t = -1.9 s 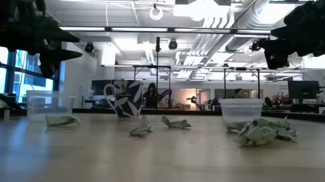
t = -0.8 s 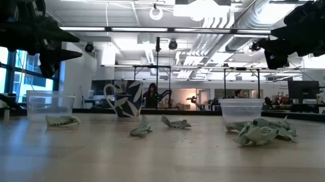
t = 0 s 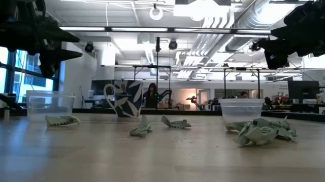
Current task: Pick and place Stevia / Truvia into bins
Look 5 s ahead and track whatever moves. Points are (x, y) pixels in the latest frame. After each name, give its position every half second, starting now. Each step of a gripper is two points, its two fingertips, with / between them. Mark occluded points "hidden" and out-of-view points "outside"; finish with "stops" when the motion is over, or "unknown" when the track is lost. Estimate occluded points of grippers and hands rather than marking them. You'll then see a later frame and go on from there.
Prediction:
robot's left gripper: (81, 55)/(79, 39) (81, 55)/(79, 39) (81, 55)/(79, 39) (85, 38)/(84, 20) outside (108, 9)/outside (69, 33)/(57, 9) (68, 63)/(61, 49) (80, 50)/(75, 34) (73, 55)/(67, 39) (73, 56)/(67, 41)
robot's right gripper: (272, 35)/(261, 45) (272, 35)/(261, 45) (272, 35)/(261, 45) (271, 25)/(260, 37) (258, 7)/(252, 20) outside/(236, 7) (210, 41)/(215, 54) (205, 75)/(208, 82) (191, 96)/(189, 98) (166, 102)/(167, 104) (170, 123)/(170, 121)

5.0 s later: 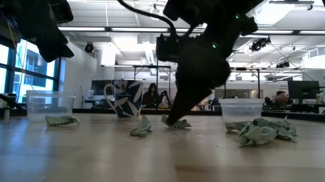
crumpled green sweetener packet: (176, 123) (173, 123) (169, 122) (154, 101) (155, 84) (212, 82) (228, 90) (238, 108) (240, 116) stops
robot's left gripper: (73, 56)/(67, 41) (75, 56)/(68, 42) (76, 55)/(69, 41) (76, 56)/(71, 41) (72, 57)/(67, 41) (70, 60)/(64, 46) (70, 61)/(64, 46) (69, 60)/(64, 45) (65, 60)/(53, 46) (70, 101)/(52, 95) (67, 122)/(52, 121)
robot's right gripper: (170, 123)/(170, 121) (171, 129)/(171, 126) (164, 124)/(164, 124) (150, 99)/(150, 99) (153, 81)/(153, 81) (213, 77)/(213, 77) (227, 93)/(232, 95) (237, 91)/(242, 90) (222, 77)/(225, 80) (221, 71)/(225, 75) (223, 72)/(227, 76)

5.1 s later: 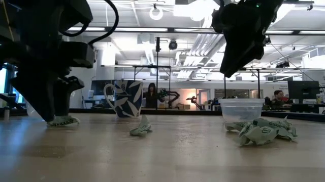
crumpled green sweetener packet: (241, 117) (241, 117) (241, 117) (241, 117) (241, 117) (241, 117) (241, 117) (235, 117) (228, 118) (221, 118) (211, 118)
crumpled green sweetener packet: (62, 121) (65, 121) (75, 111) (122, 89) (199, 71) (233, 81) (239, 109) (236, 115) (231, 116) (225, 116) (216, 116)
round clear plastic tub: (241, 112) (241, 112) (241, 112) (241, 112) (241, 112) (241, 112) (241, 112) (235, 111) (228, 111) (220, 111) (211, 111)
robot's left gripper: (66, 122)/(51, 121) (76, 118)/(69, 119) (73, 126)/(70, 126) (143, 64)/(142, 63) (218, 50)/(219, 49) (237, 80)/(239, 78) (232, 87)/(234, 85) (202, 73)/(202, 72) (195, 50)/(197, 48) (168, 73)/(169, 72) (136, 70)/(135, 67)
robot's right gripper: (223, 72)/(227, 76) (223, 72)/(227, 76) (224, 72)/(228, 76) (225, 32)/(230, 38) (276, 22)/(277, 28) (283, 32)/(284, 37) (287, 43)/(288, 47) (275, 98)/(276, 98) (256, 108)/(256, 108) (233, 111)/(233, 111) (225, 102)/(225, 102)

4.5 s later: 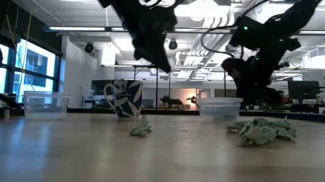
crumpled green sweetener packet: (221, 118) (211, 118) (202, 118) (198, 118) stops
crumpled green sweetener packet: (225, 116) (216, 116) (207, 116) (203, 116) stops
crumpled green sweetener packet: (141, 127) (141, 127) (141, 127) (141, 127) (141, 127) (144, 128) (149, 128) (178, 90) (197, 69) (198, 75) (199, 79)
round clear plastic tub: (220, 111) (211, 111) (201, 110) (198, 110) stops
robot's left gripper: (168, 73)/(169, 72) (136, 70)/(135, 67) (111, 66)/(107, 58) (127, 101)/(145, 82) (132, 109)/(156, 103) (132, 126)/(160, 123) (147, 140)/(154, 140) (191, 63)/(193, 62) (195, 74)/(197, 73) (201, 81)/(203, 80) (200, 82)/(202, 81)
robot's right gripper: (233, 111)/(233, 111) (225, 102)/(225, 102) (248, 90)/(239, 92) (324, 101)/(297, 96) outside/(314, 97) outside/(312, 95) outside/(313, 95) (318, 83)/(309, 85) (312, 82)/(306, 84) (324, 82)/(313, 85) (321, 82)/(313, 85)

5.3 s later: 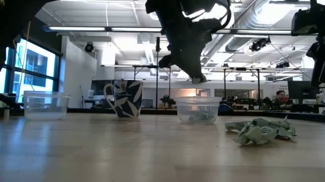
crumpled green sweetener packet: (199, 79) (197, 114) stops
crumpled green sweetener packet: (282, 126) (282, 126) (282, 126) (270, 110) (257, 95) (244, 79) (220, 96) (197, 113) (193, 115) stops
robot's left gripper: (200, 82)/(202, 81) (197, 91)/(208, 87) (187, 58)/(202, 51) (173, 50)/(186, 43) (161, 37)/(167, 34) (162, 32)/(166, 30) (128, 46)/(130, 44) (157, 42)/(161, 32) (233, 68)/(242, 59) (232, 106)/(240, 104) (233, 110)/(242, 109)
robot's right gripper: (321, 82)/(313, 85) (313, 66)/(291, 72) (305, 113)/(277, 107) (303, 136)/(272, 130) (277, 138)/(271, 137) (240, 81)/(240, 81) (199, 86)/(198, 87) (241, 71)/(232, 74) (302, 61)/(285, 67) outside/(309, 69) (324, 63)/(307, 69)

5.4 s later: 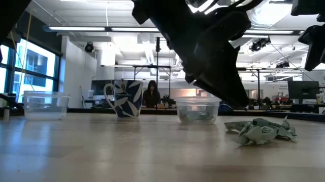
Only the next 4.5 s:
crumpled green sweetener packet: (238, 126) (236, 126) (234, 126) (231, 107) (226, 60) (209, 87) (196, 109) (197, 112) stops
crumpled green sweetener packet: (285, 131) (285, 131) (285, 131) (285, 131) (285, 131) (285, 131) (285, 131) (285, 131) (285, 127) (286, 105)
green Stevia packet: (257, 135) (263, 132) (273, 131) (289, 139) stops
robot's left gripper: (240, 104)/(250, 103) (232, 123)/(240, 126) (241, 125)/(250, 127) (236, 128)/(238, 129) (222, 55)/(224, 55) (202, 89)/(205, 89) (196, 74)/(208, 68) (190, 53)/(208, 42) (168, 54)/(184, 47) (201, 50)/(214, 43)
robot's right gripper: (323, 63)/(308, 69) (323, 63)/(308, 69) (319, 65)/(306, 70) (318, 65)/(305, 70) (304, 68)/(295, 71) (301, 68)/(292, 71) (319, 65)/(288, 70) (317, 127)/(278, 121) (286, 139)/(264, 136) (287, 111)/(286, 111)

